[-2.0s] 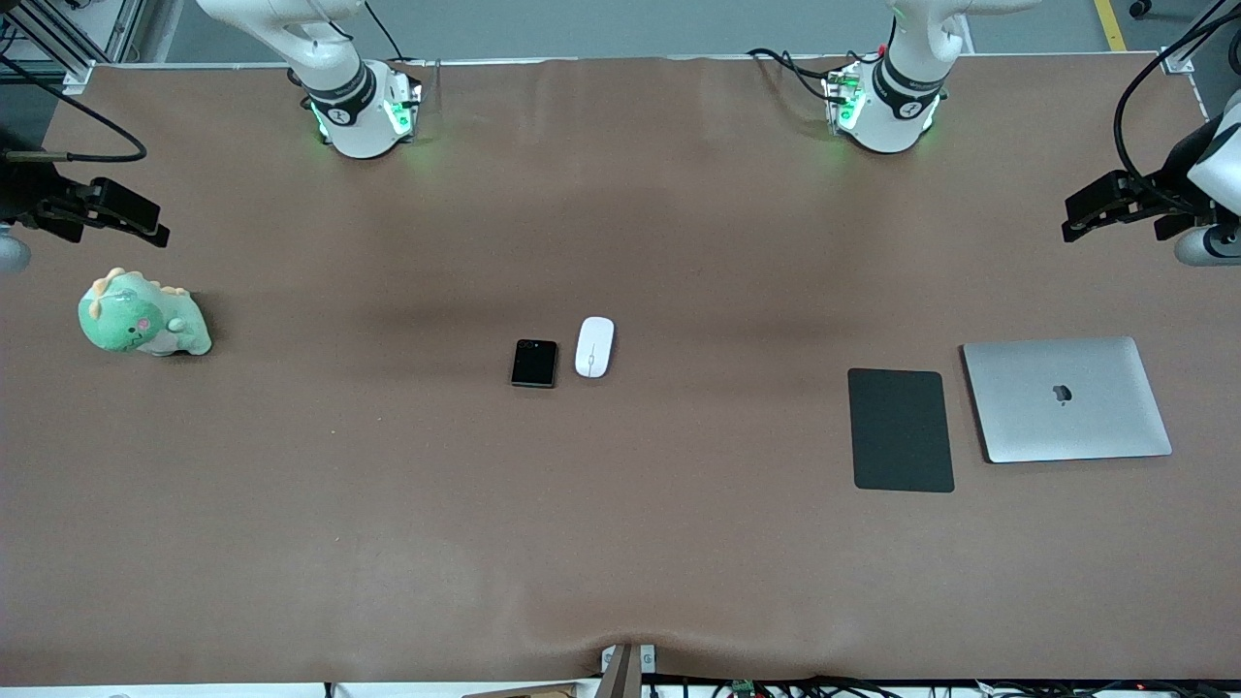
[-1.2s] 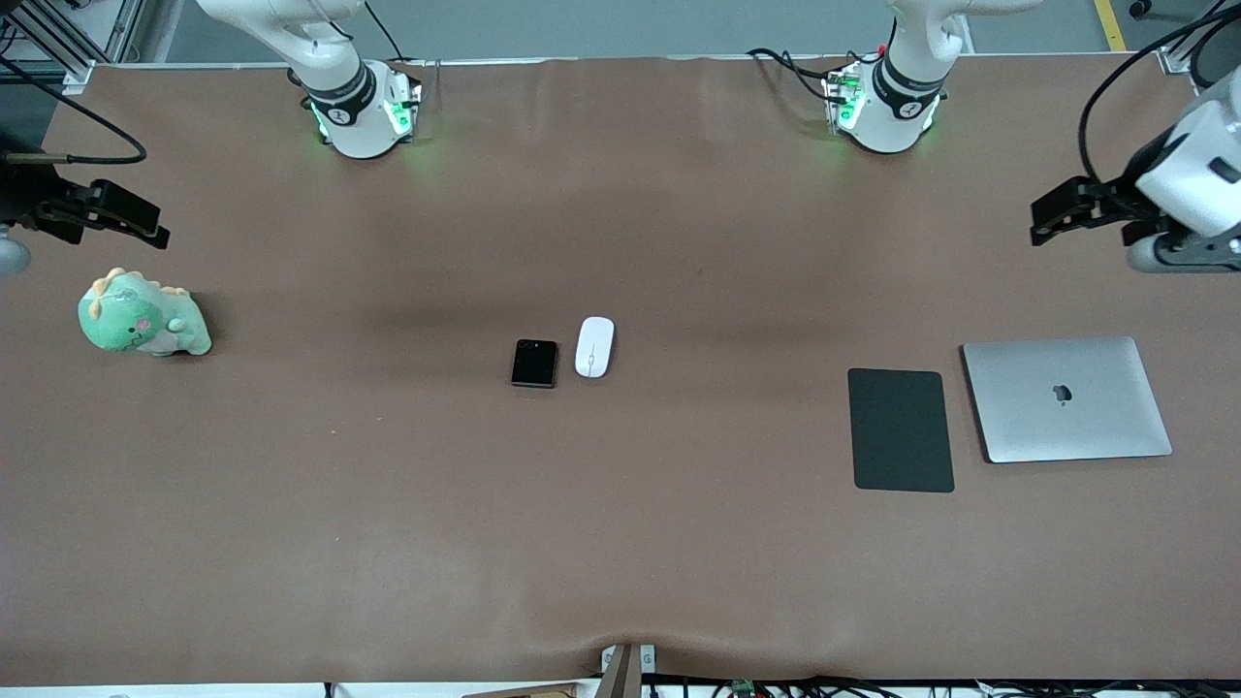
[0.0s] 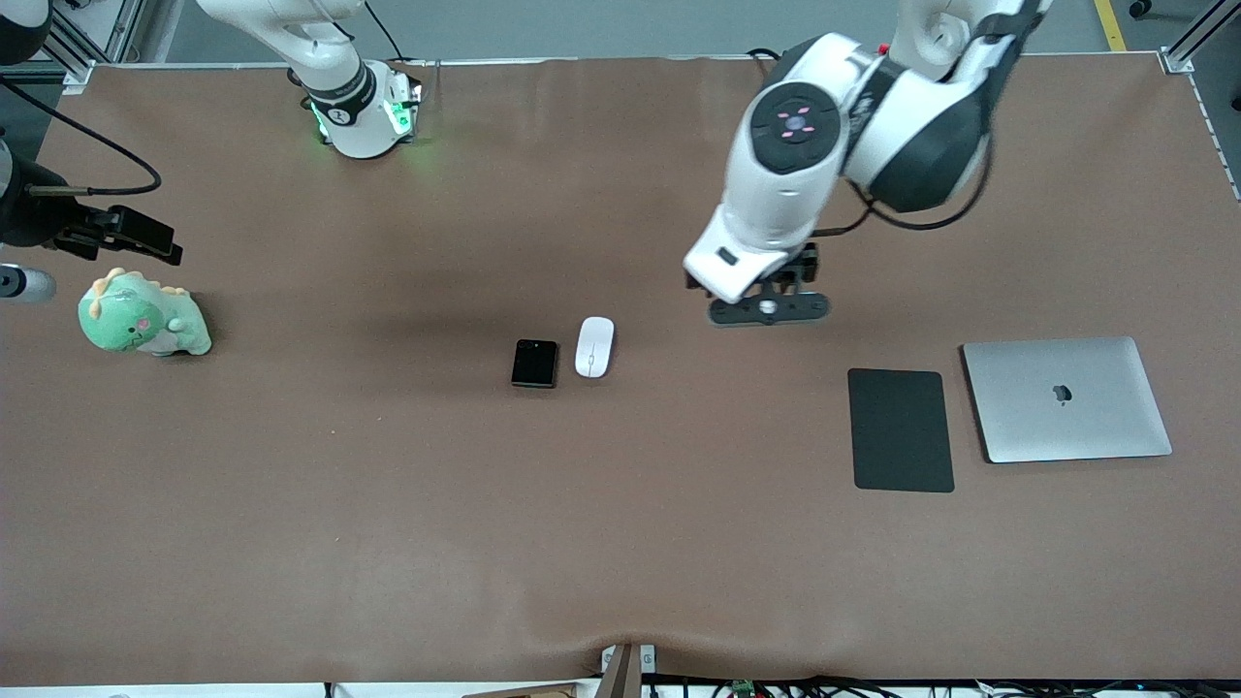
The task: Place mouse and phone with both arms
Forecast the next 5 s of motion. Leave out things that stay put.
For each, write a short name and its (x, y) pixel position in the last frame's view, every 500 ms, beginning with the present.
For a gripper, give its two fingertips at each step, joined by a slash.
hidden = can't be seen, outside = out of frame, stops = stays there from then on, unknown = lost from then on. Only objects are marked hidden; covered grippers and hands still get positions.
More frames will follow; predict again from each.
white computer mouse: (593, 347) (593, 347) (593, 347) (593, 347) (593, 347) (594, 349) (595, 354) (648, 369) (745, 390) (835, 409) (890, 419)
robot's left gripper: (707, 291)/(774, 287) (619, 308)/(678, 305) (578, 324)/(632, 326) (571, 329)/(621, 334) (570, 334)/(617, 339) (579, 344)/(610, 348) (575, 348)/(607, 351) (614, 361)/(652, 359) (700, 381)/(741, 373) (814, 402)/(855, 394) (869, 396)/(907, 389)
robot's right gripper: (101, 253)/(178, 257) (122, 270)/(195, 274) (123, 276)/(196, 282) (113, 278)/(184, 286) (159, 268)/(230, 274) (179, 276)/(247, 282) (252, 290)/(316, 288) (329, 311)/(389, 303) (423, 363)/(478, 357) (486, 368)/(538, 367) (504, 371)/(554, 369)

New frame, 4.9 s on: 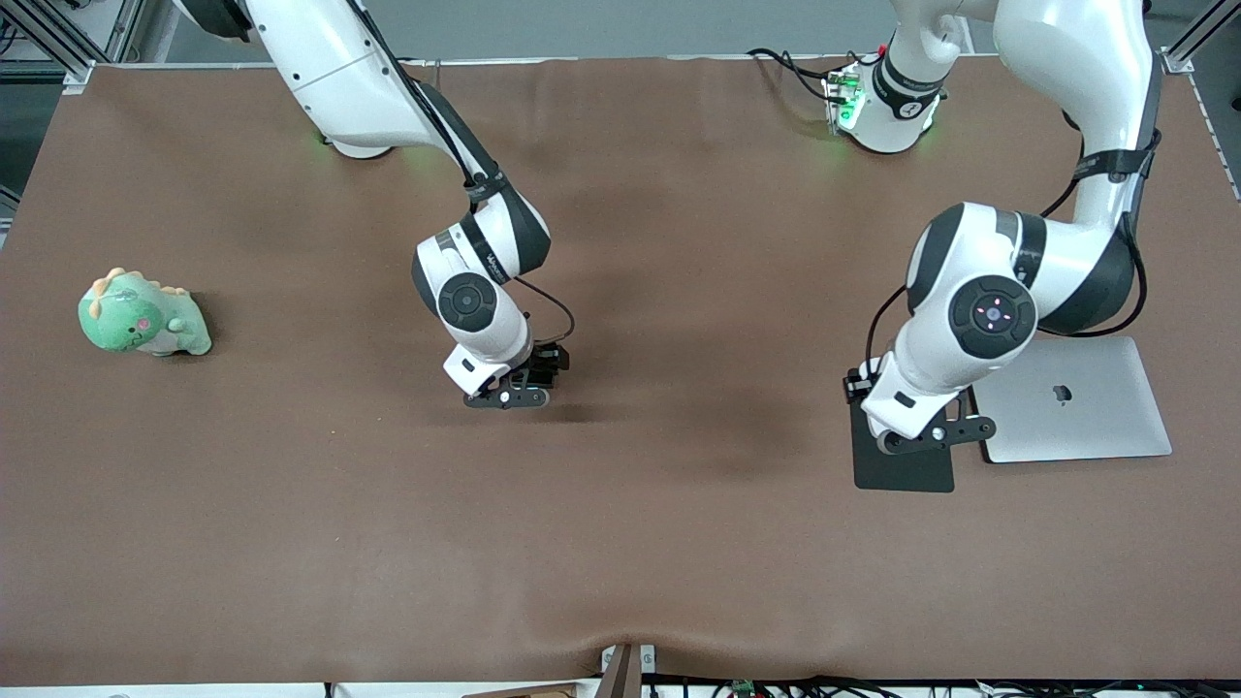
white computer mouse: (890, 419) hidden (892, 432) (892, 442) stops
small black phone: (535, 363) (535, 363) (535, 363) (519, 366) (433, 365) (344, 360) (285, 342) (263, 328) (272, 324) stops
robot's left gripper: (860, 398)/(900, 391) (866, 407)/(902, 401) (878, 428)/(913, 427) (872, 443)/(906, 442) (862, 448)/(912, 448) (881, 441)/(938, 441) (962, 405)/(1026, 404) (996, 347)/(1072, 347) (1022, 275)/(1105, 275) (1037, 241)/(1119, 240) (1043, 232)/(1127, 234)
robot's right gripper: (505, 370)/(555, 368) (508, 370)/(557, 369) (511, 370)/(560, 368) (506, 372)/(546, 373) (418, 370)/(461, 373) (321, 367)/(363, 368) (254, 353)/(294, 350) (241, 334)/(278, 331) (253, 332)/(289, 328) (235, 347)/(281, 341) (186, 366)/(239, 355)

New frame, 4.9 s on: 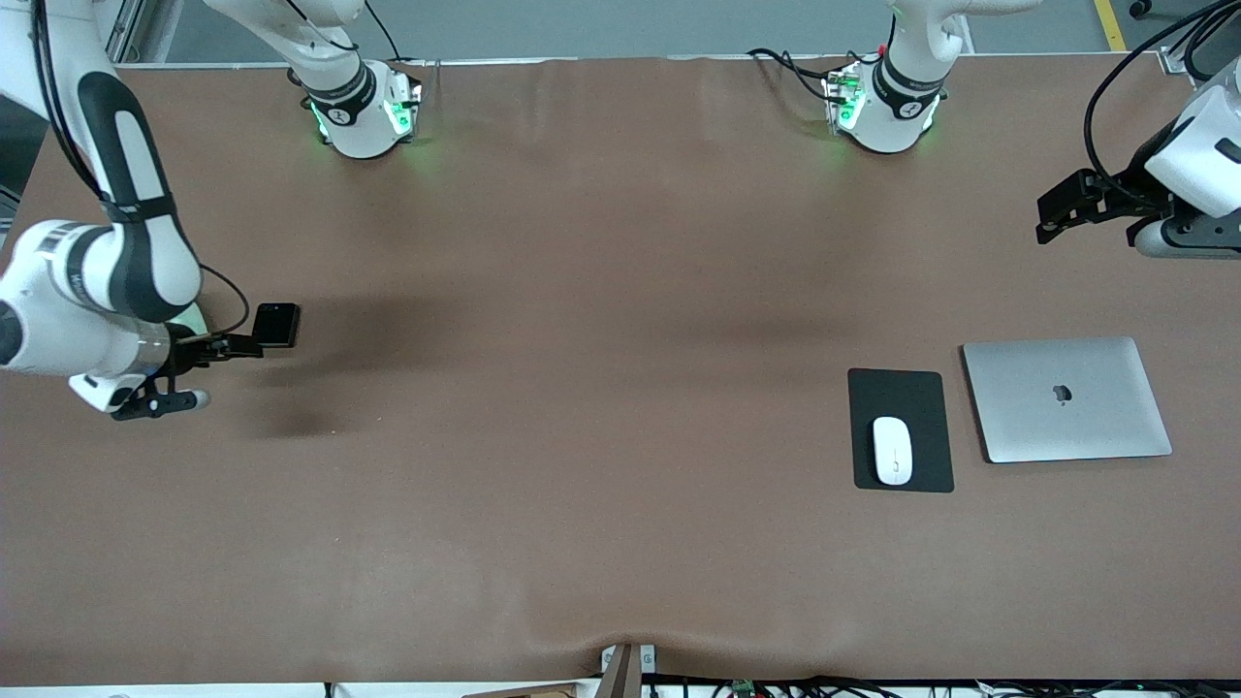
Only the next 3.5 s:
robot's right gripper: (207, 361)/(257, 351) (107, 402)/(172, 394) (44, 353)/(120, 345) (40, 228)/(125, 216) (29, 172)/(119, 168) (64, 212)/(148, 211) (63, 215)/(147, 212) (63, 224)/(147, 221)

